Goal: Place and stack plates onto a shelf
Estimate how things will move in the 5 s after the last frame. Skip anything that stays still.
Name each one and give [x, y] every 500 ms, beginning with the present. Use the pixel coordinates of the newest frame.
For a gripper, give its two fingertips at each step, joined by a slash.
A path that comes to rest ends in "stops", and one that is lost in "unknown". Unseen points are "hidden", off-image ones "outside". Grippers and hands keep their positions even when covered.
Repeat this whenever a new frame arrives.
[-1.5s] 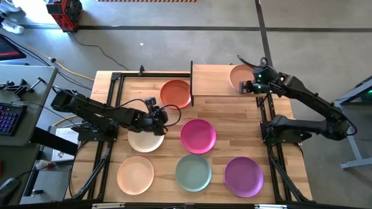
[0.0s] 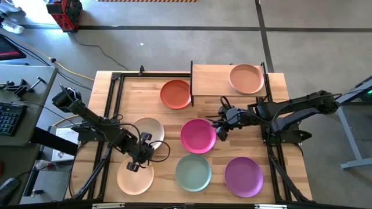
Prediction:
peach plate: [135, 175] [136, 176] [137, 178] [138, 179] [152, 169] [165, 154] [172, 139] [182, 131] [187, 124] [189, 122] [190, 124]
robot's left gripper: [149, 154]/[148, 158] [150, 159]/[148, 163] [151, 159]/[149, 163] [150, 162]/[150, 162] [160, 150]/[160, 150] [169, 137]/[169, 137] [171, 121]/[171, 121] [177, 117]/[177, 117] [179, 109]/[179, 109] [181, 108]/[181, 108] [183, 108]/[183, 109]
robot's right gripper: [212, 125]/[213, 124] [212, 125]/[213, 124] [212, 125]/[213, 124] [212, 124]/[213, 122] [212, 124]/[213, 122] [212, 124]/[213, 122] [208, 121]/[210, 117] [205, 119]/[207, 115] [201, 122]/[202, 117] [201, 119]/[202, 116] [203, 116]/[203, 116]

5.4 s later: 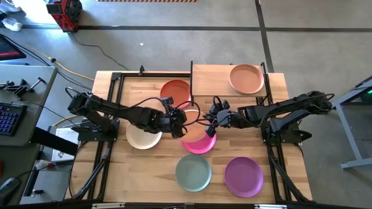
peach plate: [191, 126] [192, 129] [197, 119] [216, 100] [235, 81] [244, 73] [245, 74] [246, 74] [246, 75] stops
robot's left gripper: [183, 111]/[184, 112] [184, 110]/[185, 114] [178, 114]/[179, 118] [167, 118]/[168, 122] [165, 113]/[166, 117] stops
robot's right gripper: [203, 116]/[203, 116] [204, 117]/[204, 117] [210, 106]/[210, 106] [232, 85]/[232, 85] [253, 77]/[253, 77] [262, 80]/[262, 80] [263, 81]/[263, 81] [261, 81]/[261, 81] [261, 81]/[262, 82] [259, 81]/[262, 83] [263, 82]/[266, 84]

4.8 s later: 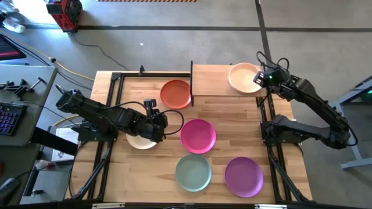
robot's left gripper: [164, 113]/[165, 117] [160, 114]/[160, 118] [154, 118]/[155, 122] [157, 120]/[158, 124] [159, 121]/[160, 125] [159, 121]/[160, 125] [159, 121]/[160, 125] [160, 121]/[162, 125] stops
robot's right gripper: [262, 82]/[265, 84] [253, 89]/[256, 89] [241, 105]/[242, 105] [220, 133]/[221, 130] [211, 162]/[210, 159] [209, 176]/[208, 173] [210, 182]/[208, 179] [209, 185]/[207, 181] stops

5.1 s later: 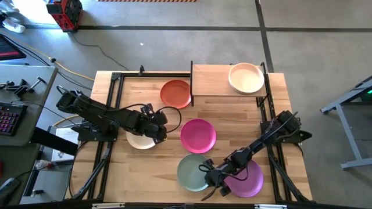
grey-green plate: [195, 172] [198, 171] [201, 172] [205, 154] [217, 116] [232, 85] [245, 77] [250, 77] [249, 78] stops
robot's right gripper: [208, 186]/[206, 183] [209, 187]/[209, 187] [210, 187]/[210, 187] [214, 171]/[214, 171] [219, 130]/[219, 130] [227, 97]/[227, 97] [235, 85]/[235, 85] [239, 83]/[239, 83] [238, 86]/[238, 86] [236, 88]/[236, 88] [236, 89]/[237, 87]

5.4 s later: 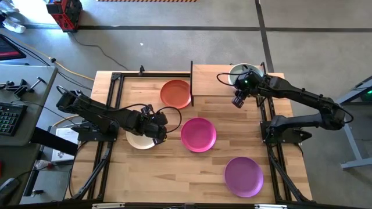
robot's left gripper: [161, 120]/[163, 124] [161, 117]/[163, 121] [161, 117]/[163, 121] [161, 117]/[163, 121] [161, 117]/[163, 121] [160, 117]/[161, 121] [163, 110]/[164, 114] [167, 103]/[167, 107] stops
robot's right gripper: [234, 92]/[236, 89] [232, 89]/[234, 86] [232, 85]/[235, 82] [237, 85]/[240, 82] [238, 85]/[240, 83] [235, 88]/[238, 85] [222, 102]/[222, 99] stops

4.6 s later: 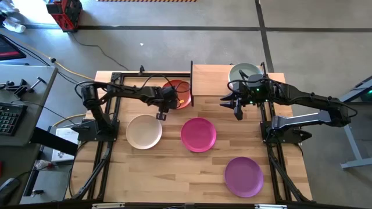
red plate: [177, 94] [172, 92] [168, 90] [165, 85] [169, 78] [177, 74] [183, 74] [185, 75] [187, 77] [188, 78] [190, 78]
robot's left gripper: [169, 105]/[168, 108] [167, 105]/[167, 106] [164, 105]/[164, 106] [158, 102]/[158, 102] [159, 91]/[159, 91] [168, 87]/[168, 87] [171, 86]/[171, 86] [174, 87]/[174, 87] [175, 88]/[175, 89] [176, 89]/[176, 90] [177, 88]/[177, 92]
robot's right gripper: [220, 104]/[221, 101] [220, 103]/[221, 99] [218, 99]/[219, 95] [211, 90]/[213, 85] [210, 80]/[213, 74] [209, 76]/[213, 71] [205, 78]/[209, 73] [204, 77]/[207, 74] [206, 75]/[206, 75] [206, 75]/[206, 75] [209, 73]/[209, 73]

